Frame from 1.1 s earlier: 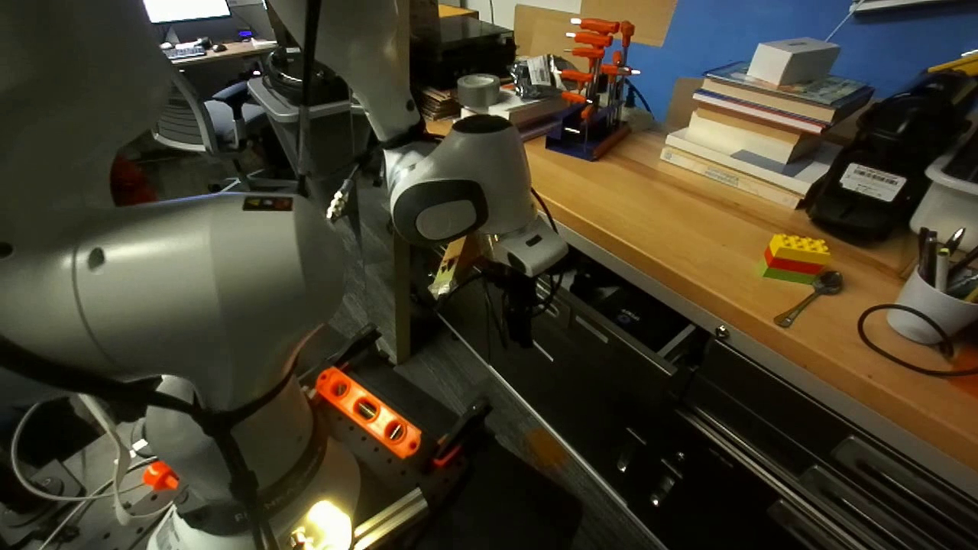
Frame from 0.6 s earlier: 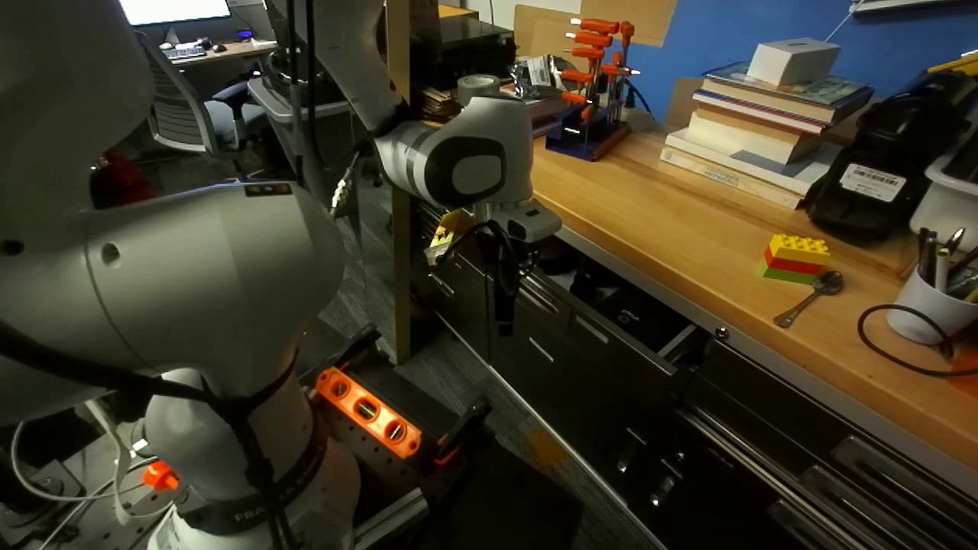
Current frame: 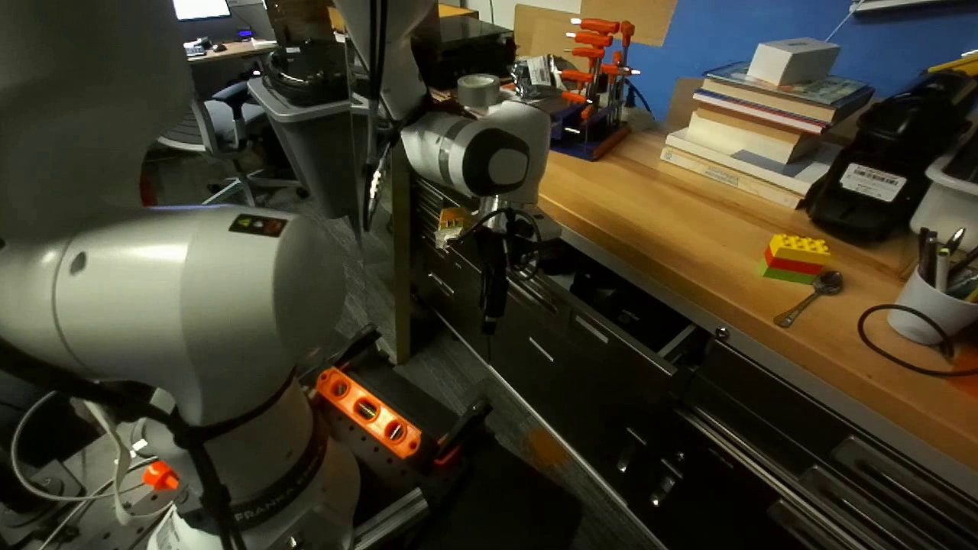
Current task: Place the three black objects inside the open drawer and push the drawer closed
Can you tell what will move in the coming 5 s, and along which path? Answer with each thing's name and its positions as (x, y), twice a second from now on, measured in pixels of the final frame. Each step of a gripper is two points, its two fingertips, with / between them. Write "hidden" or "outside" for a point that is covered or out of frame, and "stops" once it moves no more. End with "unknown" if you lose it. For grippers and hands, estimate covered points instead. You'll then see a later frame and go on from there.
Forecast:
gripper: (488, 331)/(485, 308) (488, 338)/(486, 312) (500, 329)/(508, 300) (512, 306)/(527, 276) (509, 286)/(526, 256) (520, 325)/(536, 294) (532, 366)/(538, 332) (562, 329)/(543, 296) (577, 269)/(535, 239) (576, 222)/(508, 188) (573, 237)/(490, 188)

